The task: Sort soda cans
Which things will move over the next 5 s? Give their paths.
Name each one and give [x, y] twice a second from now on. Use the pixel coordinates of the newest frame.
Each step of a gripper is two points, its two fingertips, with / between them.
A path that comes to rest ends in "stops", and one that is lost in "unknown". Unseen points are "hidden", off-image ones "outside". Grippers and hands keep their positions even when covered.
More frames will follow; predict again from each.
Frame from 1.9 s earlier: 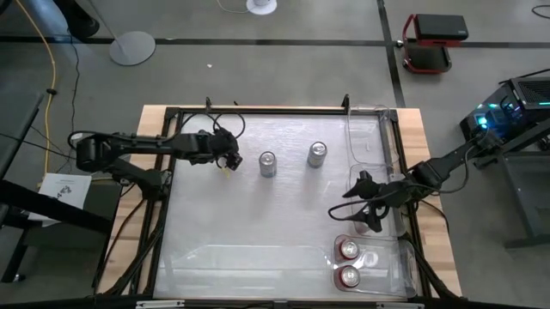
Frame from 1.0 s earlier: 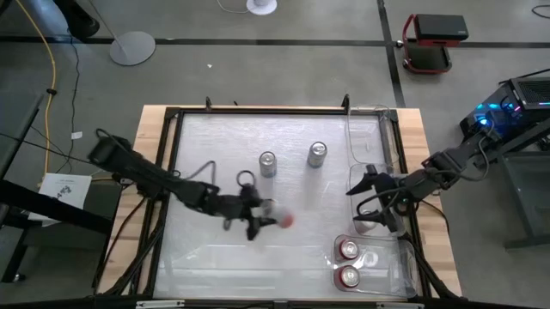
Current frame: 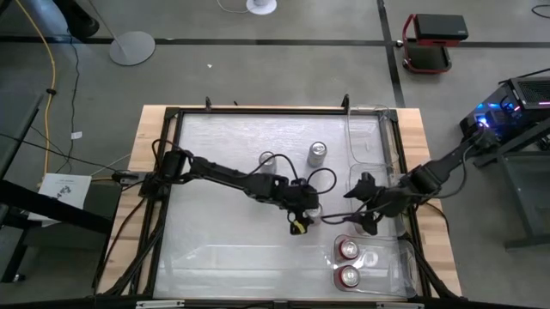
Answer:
silver and pink soda can: [313, 213] [310, 213] [310, 211] [309, 209] [313, 209] [315, 206] [340, 197] [381, 191] [386, 204] [389, 214] [388, 219]
robot's left gripper: [312, 202]/[313, 219] [307, 201]/[308, 221] [275, 191]/[280, 212] [266, 194]/[273, 213] [268, 195]/[275, 215] [268, 195]/[275, 215] [269, 196]/[275, 215] [275, 195]/[281, 215] stops
robot's right gripper: [343, 218]/[343, 198] [327, 223]/[329, 201] [309, 225]/[309, 204] [305, 222]/[306, 202] [307, 221]/[308, 200] [307, 223]/[307, 203] [331, 204]/[334, 187] [376, 195]/[383, 180] [383, 212]/[390, 199] [384, 222]/[389, 208] [386, 226]/[391, 208]

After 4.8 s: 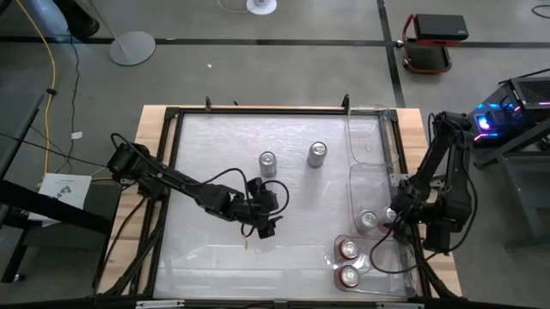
silver and blue soda can: [317, 154] [317, 154] [317, 154] [317, 154] [317, 154] [317, 155] [315, 155] [337, 146] [369, 137] [373, 142] [378, 148]
robot's left gripper: [277, 195]/[282, 215] [277, 195]/[282, 215] [270, 186]/[277, 205] [265, 185]/[269, 202] [258, 177]/[264, 194] [256, 182]/[261, 198] stops
robot's right gripper: [384, 224]/[389, 208] [389, 222]/[395, 204] [377, 209]/[379, 188] [355, 239]/[351, 215] [314, 166]/[318, 147] [314, 158]/[317, 141] [310, 161]/[313, 145] [324, 143]/[329, 128] [364, 138]/[376, 128] [376, 153]/[387, 144] [377, 151]/[392, 139]

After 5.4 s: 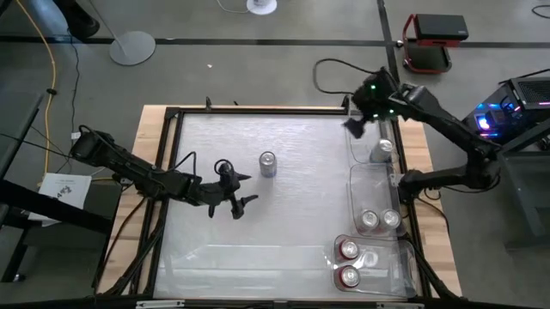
silver and blue soda can: [268, 164] [269, 164] [278, 162] [292, 162] [293, 165] [294, 168] [291, 182] [292, 187] [292, 187] [291, 183] [289, 179]
robot's left gripper: [251, 178]/[258, 195] [251, 162]/[257, 177] [266, 167]/[271, 182] [280, 164]/[284, 181] [290, 156]/[290, 172] [287, 162]/[288, 175] [282, 170]/[284, 178] [289, 178]/[289, 189] [288, 176]/[288, 196] [285, 182]/[285, 197] [288, 177]/[292, 192]
robot's right gripper: [344, 125]/[355, 110] [280, 155]/[282, 135] [270, 166]/[271, 148] [305, 161]/[311, 143] [317, 172]/[323, 156] [314, 177]/[319, 160] [311, 183]/[313, 165] [310, 180]/[312, 162] [319, 183]/[321, 164] [317, 189]/[320, 170] [314, 192]/[314, 172]

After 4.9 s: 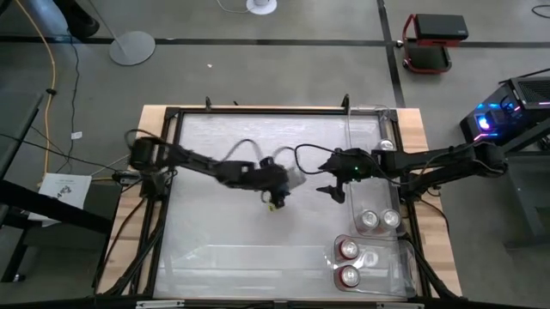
silver and blue soda can: [290, 179] [284, 175] [288, 175] [288, 176] [300, 167] [359, 145] [362, 149] [360, 152] stops
robot's right gripper: [316, 189]/[318, 170] [298, 183]/[300, 164] [292, 184]/[290, 166] [287, 181]/[285, 163] [296, 170]/[298, 154] [351, 136]/[362, 123] [356, 146]/[367, 136] [354, 147]/[365, 138] [351, 151]/[362, 142] stops

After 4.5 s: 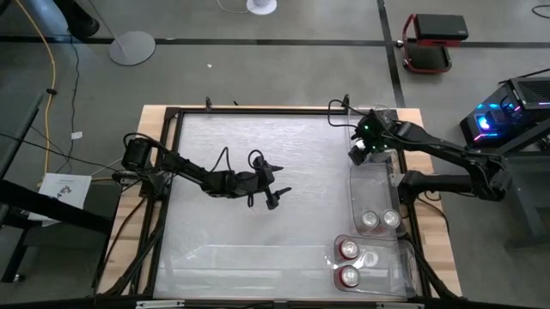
robot's left gripper: [283, 169]/[291, 187] [284, 169]/[291, 187] [285, 169]/[292, 187] [280, 151]/[286, 170] [247, 139]/[255, 154] [233, 142]/[241, 156] [230, 141]/[238, 156] [230, 146]/[236, 163] [224, 152]/[228, 170] [222, 170]/[219, 190] [218, 171]/[212, 192]
robot's right gripper: [352, 152]/[364, 143] [350, 154]/[362, 144] [354, 145]/[367, 133] [374, 142]/[383, 129] [360, 163]/[356, 146] [353, 183]/[348, 165] [349, 188]/[346, 169] [346, 192]/[343, 174] stops

